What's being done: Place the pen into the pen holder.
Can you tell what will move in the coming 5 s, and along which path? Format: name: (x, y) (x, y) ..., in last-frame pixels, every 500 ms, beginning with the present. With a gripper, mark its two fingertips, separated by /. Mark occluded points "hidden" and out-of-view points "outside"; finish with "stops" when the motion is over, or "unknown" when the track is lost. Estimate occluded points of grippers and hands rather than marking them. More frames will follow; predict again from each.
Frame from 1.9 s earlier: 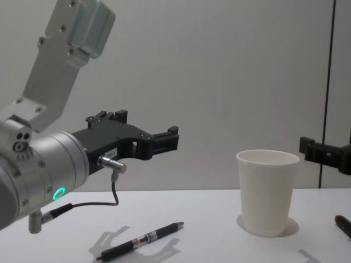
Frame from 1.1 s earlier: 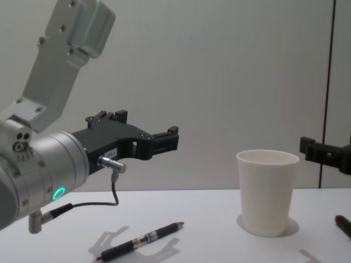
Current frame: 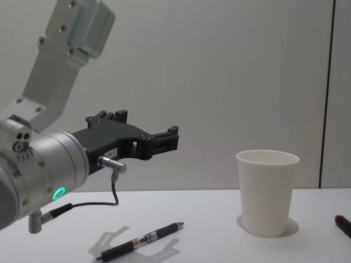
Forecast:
black marker with red end: (348, 228) (348, 228) (348, 228) (348, 228) (348, 228) (348, 228) (346, 229) (341, 235) (338, 238) (340, 237) (340, 235)
right gripper: outside outside outside (349, 215)/(350, 204) (336, 227)/(350, 215) (323, 237)/(350, 224) (321, 239)/(350, 227) (325, 240)/(347, 231) (328, 240)/(344, 233) (330, 238)/(342, 232) (330, 236)/(342, 229)

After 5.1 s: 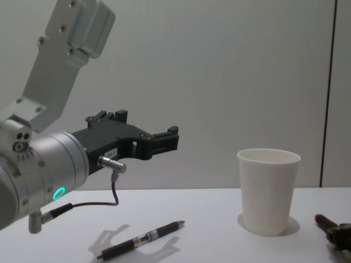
black marker with red end: (339, 235) (338, 199) (337, 148) (335, 93) (315, 66) (289, 82) (263, 99) (248, 107) (241, 114) (263, 169) (265, 172)
white paper cup: (267, 192) (267, 192) (267, 192) (267, 192) (267, 192) (267, 192) (267, 192) (267, 192) (265, 192) (260, 189) (260, 190)
right gripper: (330, 235)/(342, 228) (331, 201)/(343, 195) (330, 146)/(342, 139) (326, 89)/(340, 81) (301, 57)/(315, 49) (275, 72)/(288, 65) (249, 88)/(261, 81) (233, 96)/(245, 89) (225, 102)/(236, 95) (214, 105)/(240, 92) (208, 106)/(245, 88)

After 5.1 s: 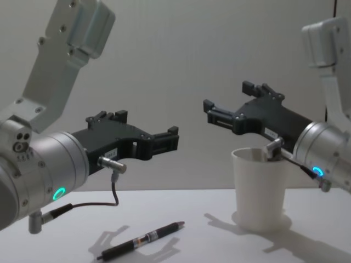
black marker with red end: (265, 173) (265, 172) (273, 172) (267, 172) stops
left gripper: (123, 116)/(174, 132) (123, 116)/(174, 132) (123, 116)/(174, 132) (123, 116)/(174, 132) (123, 116)/(174, 132) (124, 116)/(175, 132) (124, 119)/(175, 136) (124, 127)/(172, 146) (114, 150)/(160, 170) (116, 176)/(157, 198) (115, 202)/(153, 227)
right gripper: (207, 106)/(246, 87) (220, 93)/(262, 74) (240, 89)/(284, 72) (264, 105)/(310, 91) (289, 128)/(337, 118) (303, 142)/(350, 134) stops

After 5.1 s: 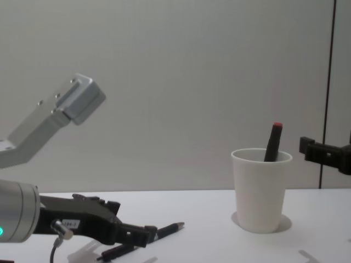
black and clear ballpoint pen: (140, 242) (140, 242) (140, 242) (140, 242) (140, 242) (140, 242) (140, 242) (140, 242) (140, 242) (143, 244) (141, 220)
left gripper: (115, 208)/(152, 233) (111, 222)/(147, 245) (107, 226)/(143, 248) (107, 227)/(144, 248) (109, 229)/(145, 250) (112, 231)/(147, 252) (116, 234)/(147, 253) (120, 236)/(145, 252) (121, 237)/(142, 250) (129, 242)/(136, 248) (127, 219)/(134, 224)

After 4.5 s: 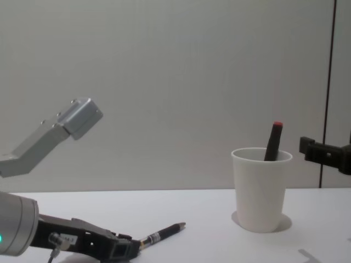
black and clear ballpoint pen: (143, 244) (141, 220) (139, 196) (134, 151) (150, 121) (195, 111) (222, 109) (231, 109) (235, 108) stops
left gripper: (129, 242)/(136, 248) (127, 219)/(134, 224) (125, 197)/(132, 201) (119, 155)/(126, 157) (133, 127)/(141, 129) (174, 118)/(182, 122) (198, 118)/(207, 122) (206, 118)/(216, 122) (210, 118)/(219, 122) stops
right gripper: (304, 144)/(350, 135) (304, 144)/(350, 135) (304, 144)/(350, 135) (304, 144)/(350, 135) (304, 144)/(350, 135) (304, 144)/(350, 135) (303, 143)/(350, 136) (307, 134)/(350, 137) (308, 123)/(346, 137) (301, 108)/(334, 133) (295, 92)/(322, 127)

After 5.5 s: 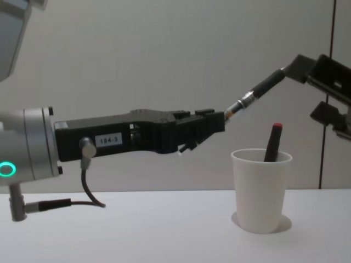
black and clear ballpoint pen: (236, 108) (236, 108) (236, 108) (236, 108) (236, 108) (236, 108) (239, 111) (246, 116) (253, 121) (253, 123) (249, 123)
left gripper: (211, 118)/(220, 122) (211, 118)/(220, 122) (211, 118)/(220, 122) (211, 118)/(220, 122) (211, 118)/(220, 122) (211, 118)/(220, 122) (211, 118)/(222, 122) (210, 117)/(225, 122) (208, 116)/(228, 123) (204, 115)/(233, 125) (199, 115)/(237, 127)
right gripper: (292, 66)/(317, 111) (284, 53)/(308, 97) (265, 58)/(291, 101) (248, 61)/(274, 102) (239, 61)/(265, 102) (243, 61)/(266, 100) (247, 64)/(265, 96) (251, 69)/(264, 93) (256, 74)/(263, 90) stops

